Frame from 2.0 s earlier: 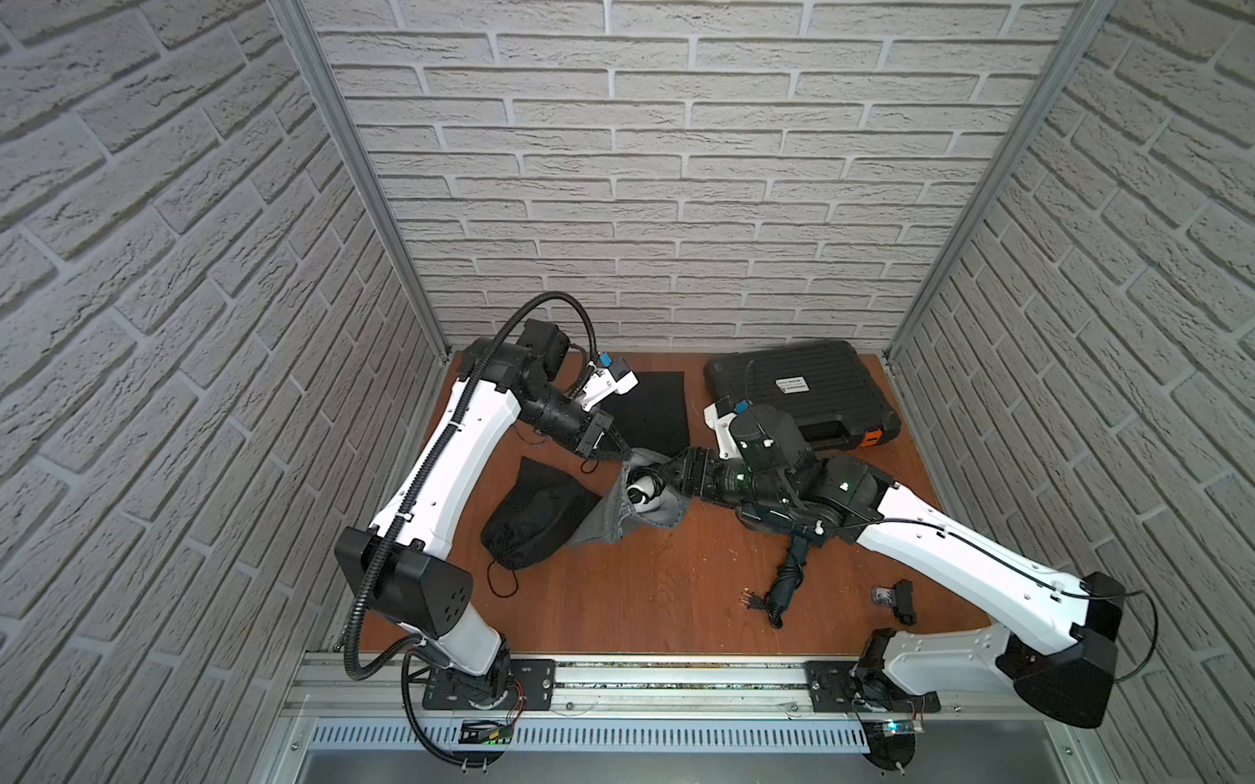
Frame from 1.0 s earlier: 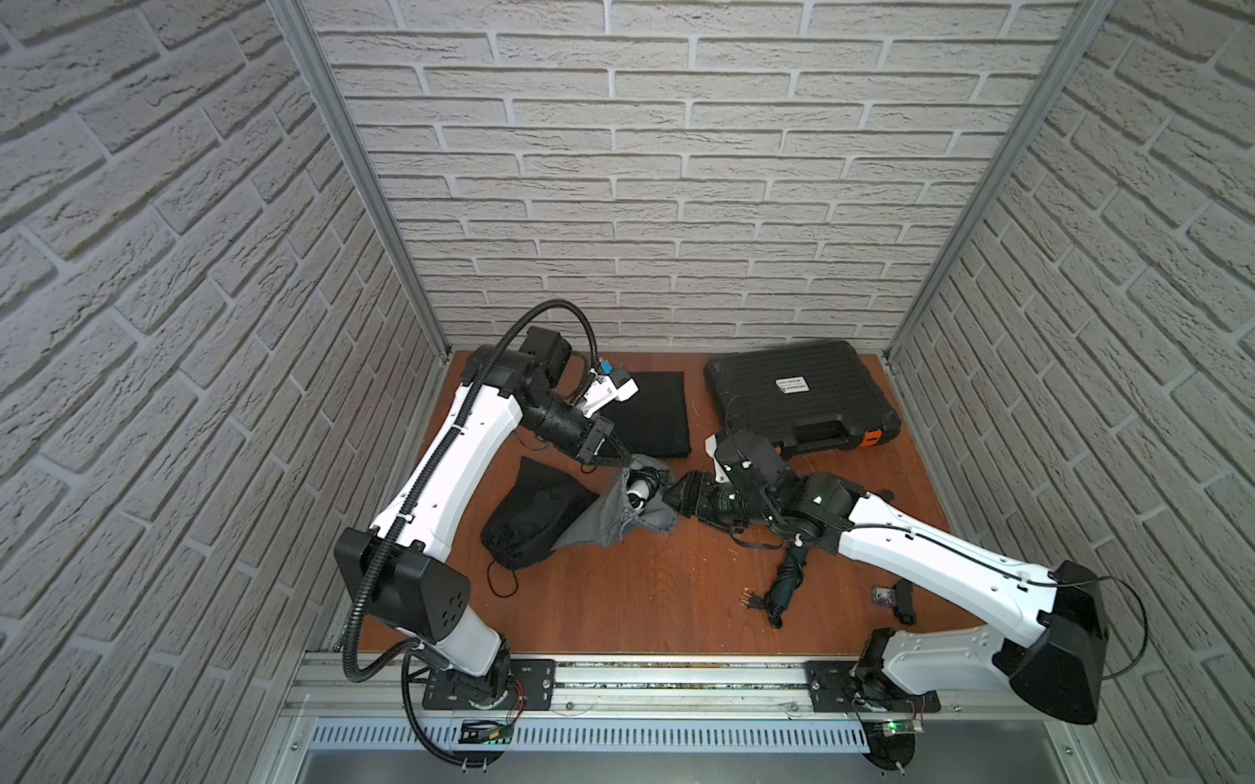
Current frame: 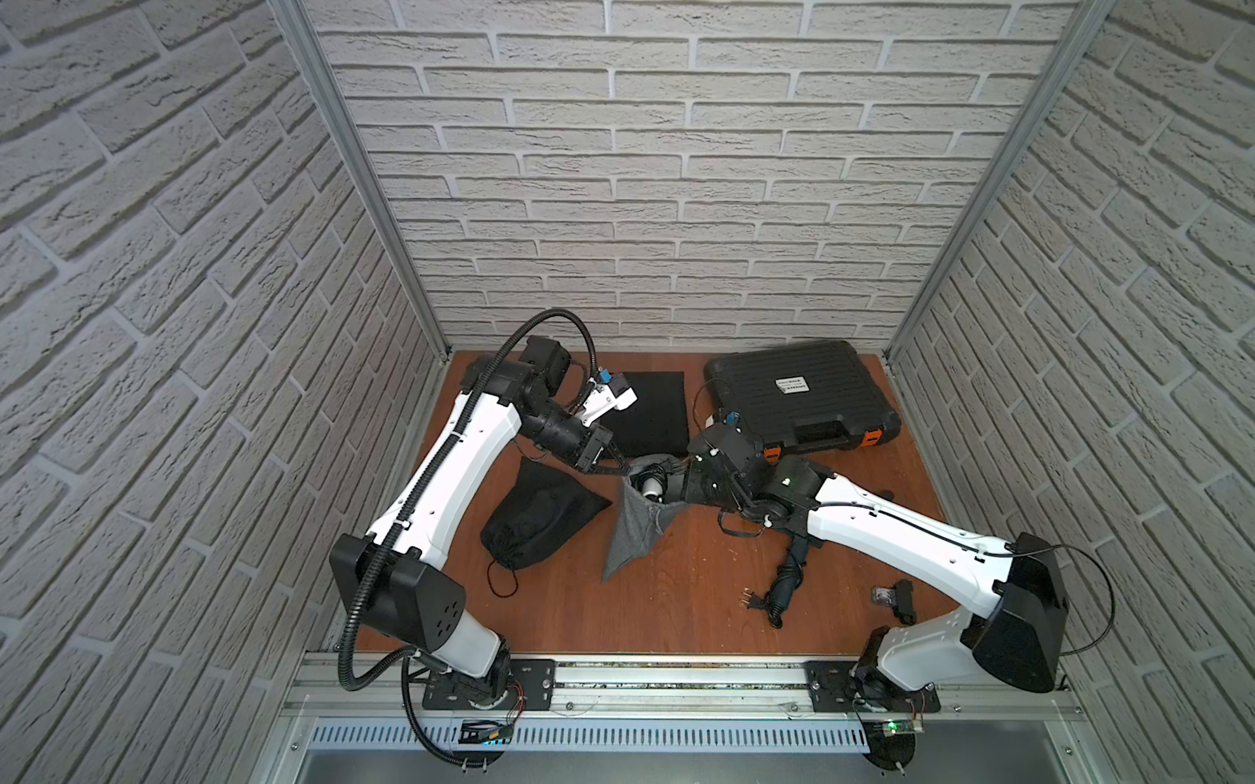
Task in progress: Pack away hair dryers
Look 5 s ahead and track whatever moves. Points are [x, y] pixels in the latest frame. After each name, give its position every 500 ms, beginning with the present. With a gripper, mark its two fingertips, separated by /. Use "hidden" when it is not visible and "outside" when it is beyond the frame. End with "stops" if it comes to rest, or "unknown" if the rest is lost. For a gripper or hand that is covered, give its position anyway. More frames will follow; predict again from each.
grey drawstring bag: [643, 510] [671, 490] [655, 484] [633, 478] [604, 502] [586, 512] [591, 524] stops
black and silver hair dryer: [649, 492] [671, 472] [657, 468] [641, 474] [609, 494] [590, 498] hidden hidden hidden hidden hidden
left gripper: [624, 472]/[627, 466] [610, 468]/[614, 463] [602, 455]/[606, 449] [596, 449]/[600, 443] [567, 479]/[571, 473] [545, 485]/[550, 480] [547, 487]/[553, 482] [543, 487]/[549, 481] [541, 491]/[548, 486] stops
right gripper: [663, 480]/[665, 488] [680, 455]/[682, 463] [675, 453]/[677, 461] [667, 466]/[669, 474] [634, 478]/[636, 485] [597, 476]/[599, 483] [577, 477]/[579, 484] [580, 484]/[582, 492] [586, 493]/[589, 499] [592, 500]/[596, 506] [600, 502]/[604, 508]

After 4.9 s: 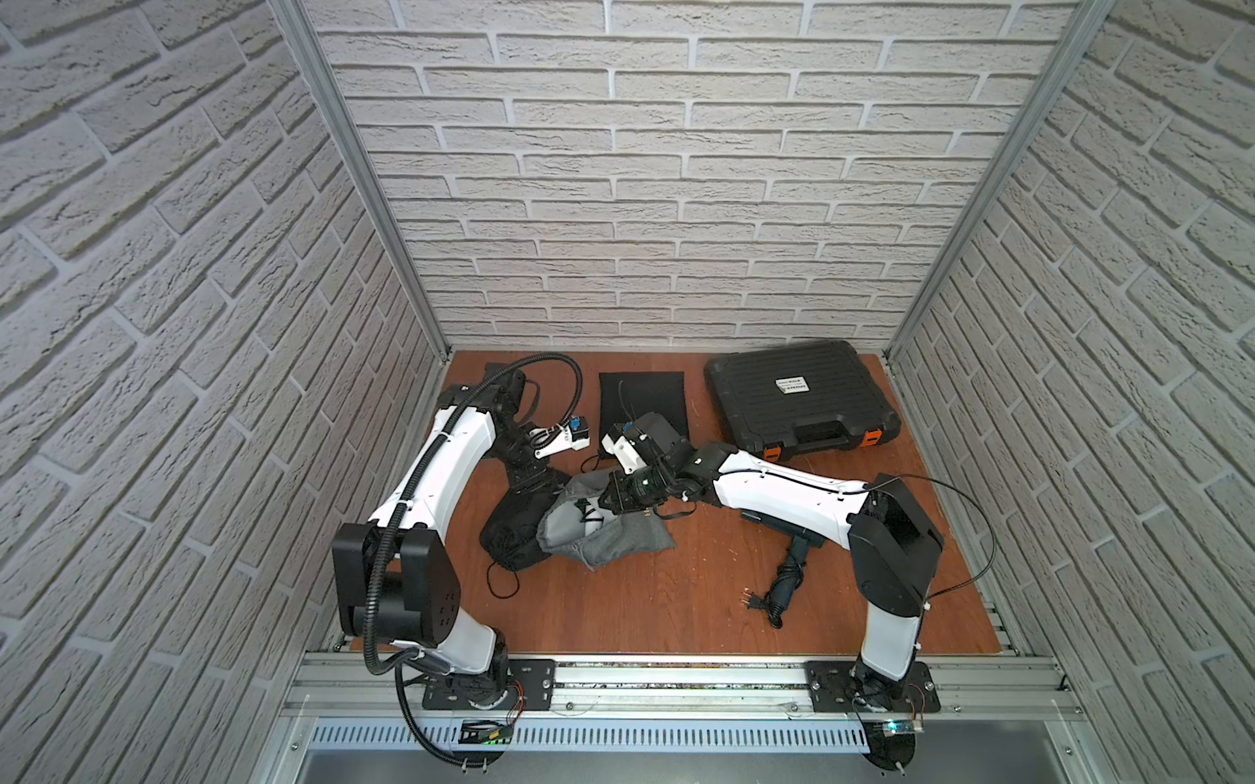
right gripper: [600, 502]/[604, 508] [600, 502]/[604, 508] [600, 502]/[604, 508] [598, 500]/[602, 506] [593, 498]/[597, 506] [589, 502]/[595, 513] [590, 561]/[601, 571] [575, 564]/[586, 573] [568, 561]/[579, 569] stops

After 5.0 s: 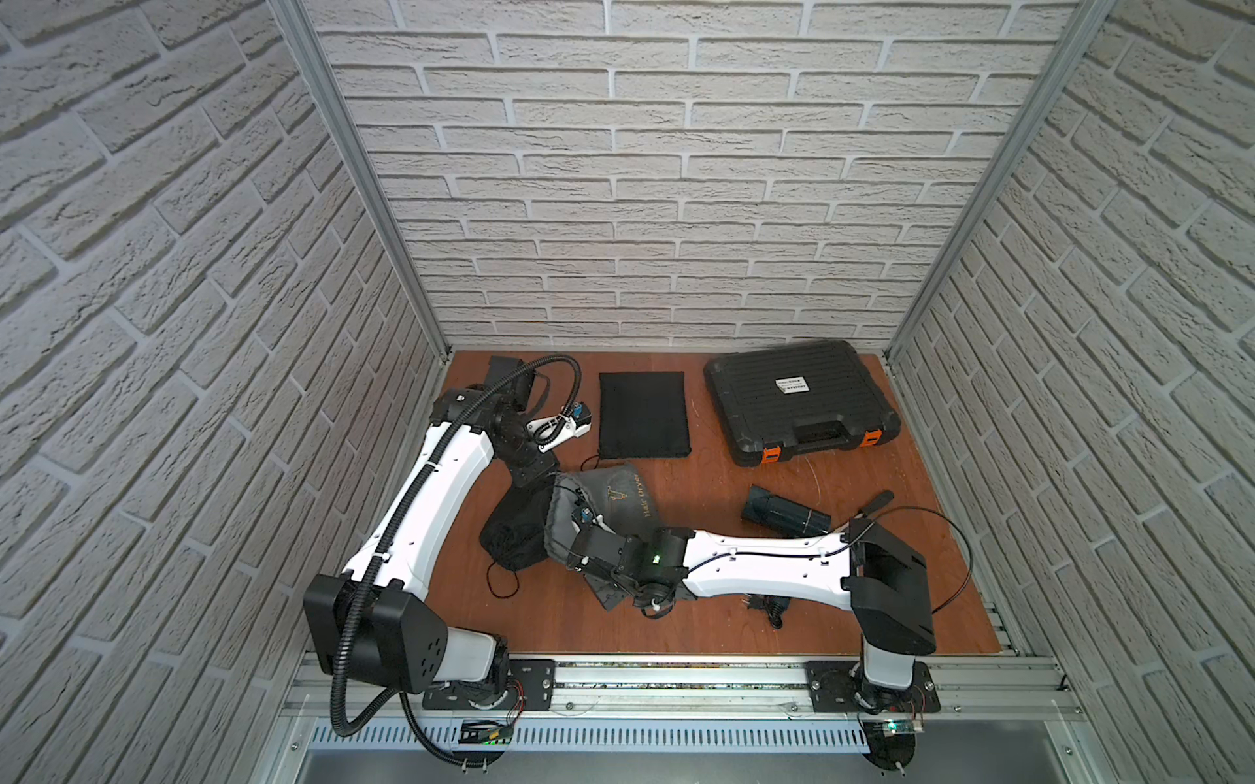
grey drawstring bag: [600, 517] [606, 512] [609, 495] [626, 482] [646, 475] [660, 471] [671, 467] [677, 465] [680, 466] [675, 461] [642, 431]
left gripper: [549, 478]/[555, 474] [544, 469]/[549, 465] [535, 456]/[539, 452] [530, 432]/[534, 428] [529, 415]/[533, 411] [529, 410]/[533, 406] [528, 408]/[532, 404] [524, 408]/[527, 404] [524, 410]/[527, 406] [522, 386]/[526, 382] [503, 346]/[507, 342]
right gripper: [573, 559]/[578, 564] [587, 548]/[593, 553] [606, 534]/[610, 540] [670, 483]/[673, 489] [721, 447]/[723, 453] [758, 437]/[759, 443] [792, 431]/[792, 437] [820, 429]/[820, 435] [829, 433]/[829, 439] [822, 419]/[822, 425] [775, 397]/[775, 403]

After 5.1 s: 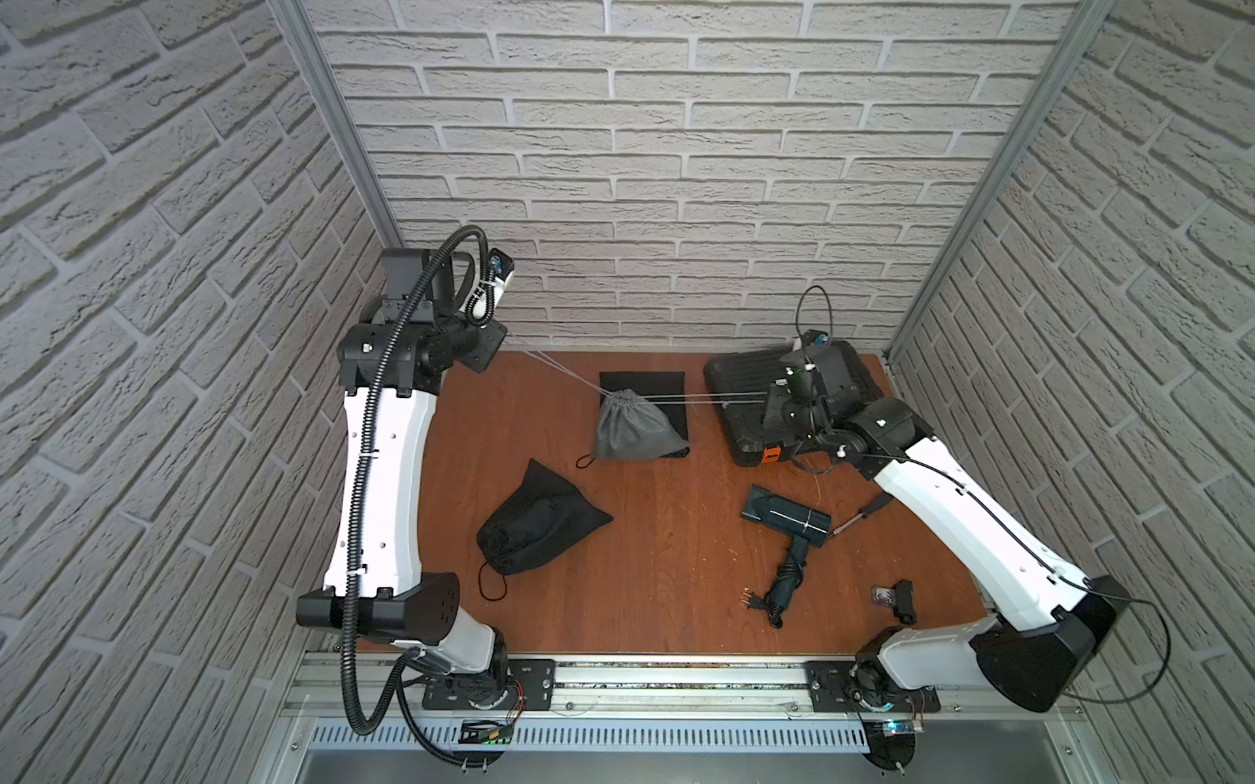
grey drawstring bag: [637, 427] [568, 458] [567, 466] stops
flat black pouch: [643, 414] [620, 419] stops
left gripper: [500, 341]/[504, 337] [466, 366]/[470, 362] [487, 438]/[494, 431] [517, 485]/[538, 467] [520, 484]/[547, 461] [531, 471]/[558, 451] [543, 440]/[579, 420] [531, 458]/[566, 437] [520, 483]/[552, 460] [515, 489]/[547, 466] [514, 494]/[547, 470]
right gripper: [769, 394]/[769, 400] [681, 434]/[682, 440] [600, 498]/[605, 504] [578, 526]/[592, 541] [657, 483]/[667, 501] [639, 477]/[658, 487] [633, 470]/[652, 479] [632, 463]/[650, 472] [630, 459]/[646, 466] stops

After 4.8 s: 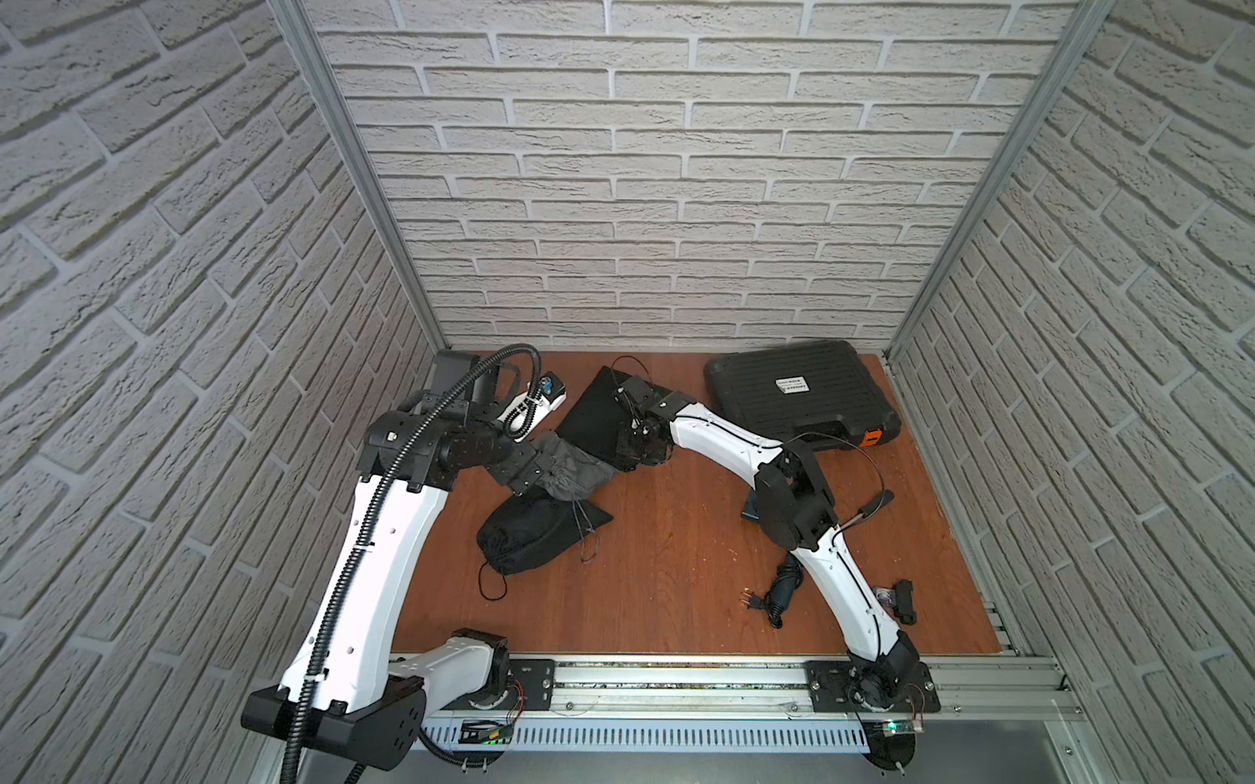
flat black pouch: [612, 417] [630, 429] [650, 443] [665, 453] stops
left gripper: [514, 492]/[547, 468] [514, 497]/[548, 472] [514, 502]/[549, 475] [518, 504]/[552, 476] [537, 507]/[568, 476] [547, 510]/[578, 479] stops
right gripper: [622, 457]/[630, 463] [642, 468]/[650, 473] [668, 480]/[676, 483] [701, 482]/[719, 487] [776, 529]/[801, 538] [780, 547]/[808, 557] [773, 561]/[804, 570] [777, 563]/[805, 572] [780, 563]/[802, 570] [778, 561]/[796, 568] [771, 559]/[788, 566]

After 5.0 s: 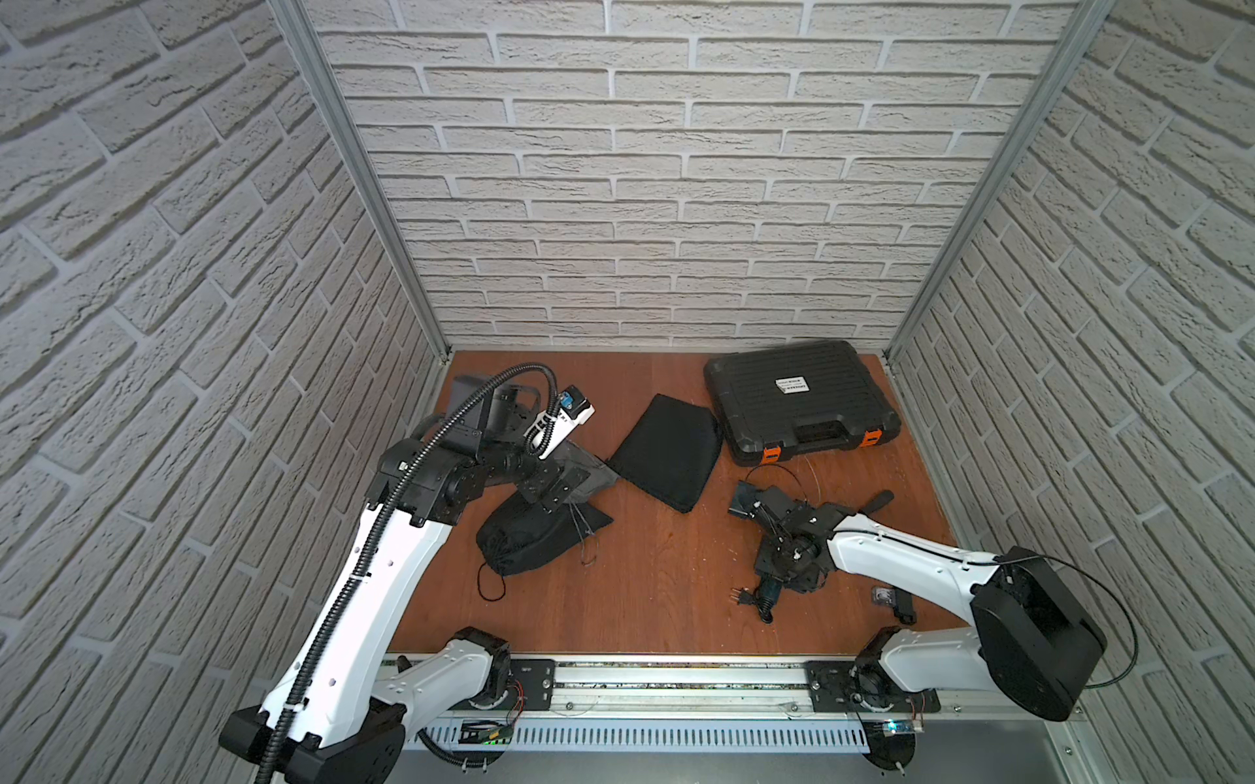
dark teal hair dryer: [773, 541] [736, 513] [703, 488] [677, 468] [651, 449] [649, 446] [650, 448] [652, 452] [656, 456] stops
left gripper: [553, 508]/[584, 474] [551, 479]/[581, 446] [557, 464]/[585, 430] [577, 467]/[603, 433] [596, 470]/[620, 435] [603, 469]/[625, 432] [606, 466]/[626, 433] [609, 466]/[627, 435] stops
right gripper: [771, 559]/[788, 566] [740, 534]/[758, 539] [713, 515]/[730, 516] [692, 505]/[708, 499] [671, 494]/[686, 482] [671, 492]/[686, 481] [672, 496]/[688, 484] [679, 507]/[695, 494] [686, 512]/[701, 497] stops

